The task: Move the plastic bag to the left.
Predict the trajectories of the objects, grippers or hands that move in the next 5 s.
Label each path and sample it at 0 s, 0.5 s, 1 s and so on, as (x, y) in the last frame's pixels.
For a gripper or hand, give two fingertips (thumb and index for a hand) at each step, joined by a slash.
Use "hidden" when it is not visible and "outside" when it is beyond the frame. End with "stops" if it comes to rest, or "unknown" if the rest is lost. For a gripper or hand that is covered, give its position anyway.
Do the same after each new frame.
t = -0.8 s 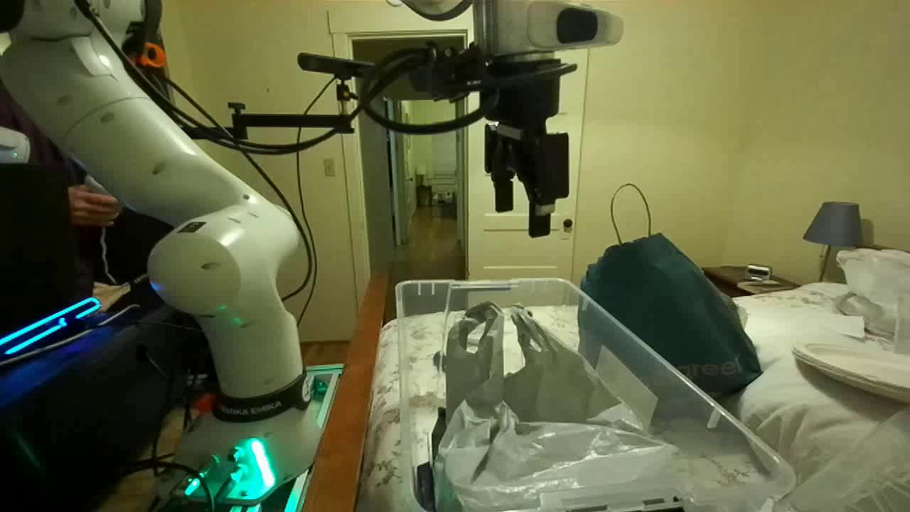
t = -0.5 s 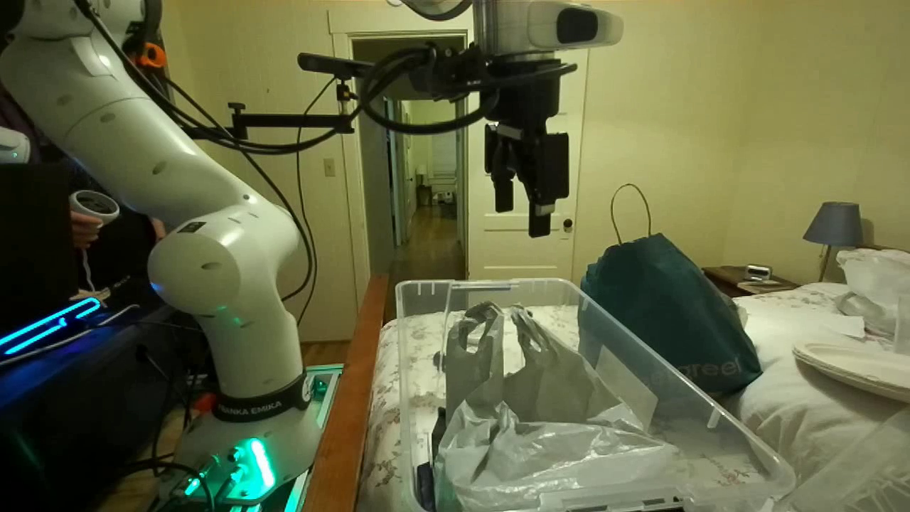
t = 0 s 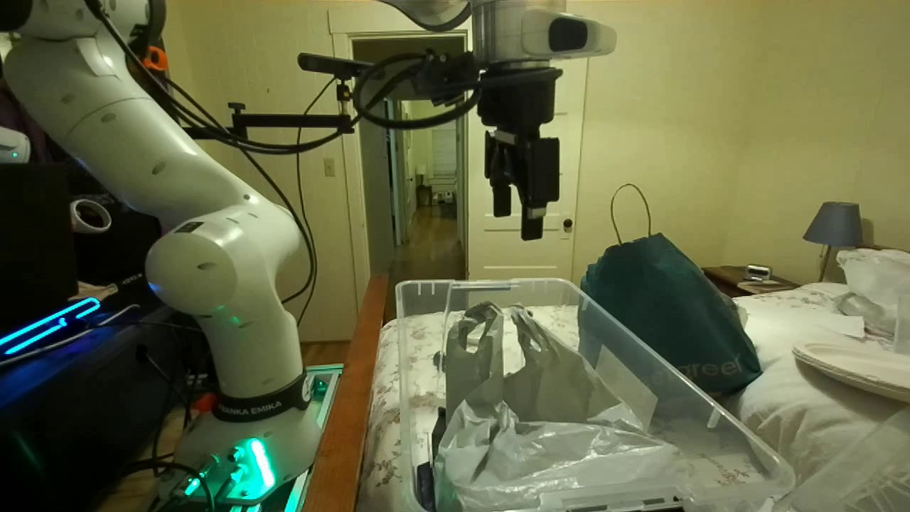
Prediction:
gray plastic bag: (537, 421) (537, 421) (537, 421) (537, 421) (537, 421) (537, 421) (537, 420) (535, 417) (536, 405) (538, 390) (539, 380)
human hand: outside outside outside (125, 204)/(149, 225) (130, 208)/(146, 229) (134, 213)/(142, 233) (137, 206)/(144, 224) (139, 180)/(155, 195) (133, 165)/(149, 176) (126, 153)/(137, 160) (122, 147)/(132, 153)
gripper: (531, 239)/(505, 218) (476, 276)/(475, 253) (474, 301)/(486, 275) (474, 306)/(493, 281) (478, 336)/(515, 318) (479, 331)/(525, 327) (481, 331)/(510, 336) (484, 325)/(487, 326) (475, 296)/(476, 296) (493, 251)/(494, 251) (510, 222)/(510, 222)

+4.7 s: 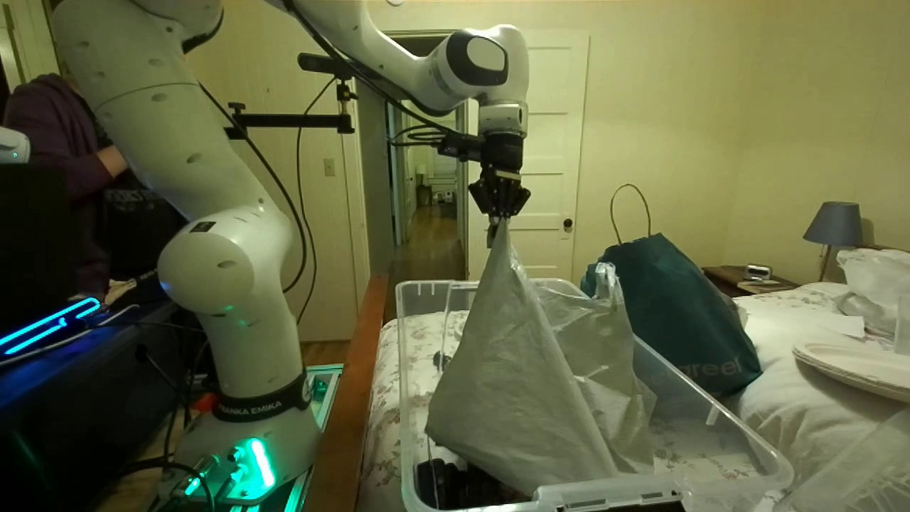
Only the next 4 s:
gray plastic bag: (539, 385) (540, 377) (540, 368) (542, 371) (545, 377) (549, 373) (552, 369) stops
human hand: (124, 149)/(134, 155) (121, 146)/(132, 151) (118, 142)/(130, 148) (124, 154)/(135, 164) (126, 165)/(135, 179) (110, 162)/(120, 177) (94, 159)/(105, 174) (87, 169)/(100, 181) (91, 189)/(107, 198)
gripper: (501, 238)/(501, 238) (513, 217)/(513, 217) (521, 210)/(522, 210) (513, 222)/(514, 222) (488, 257)/(496, 259) (505, 224)/(537, 225) (500, 203)/(542, 198) (449, 227)/(497, 232) (458, 265)/(498, 254)

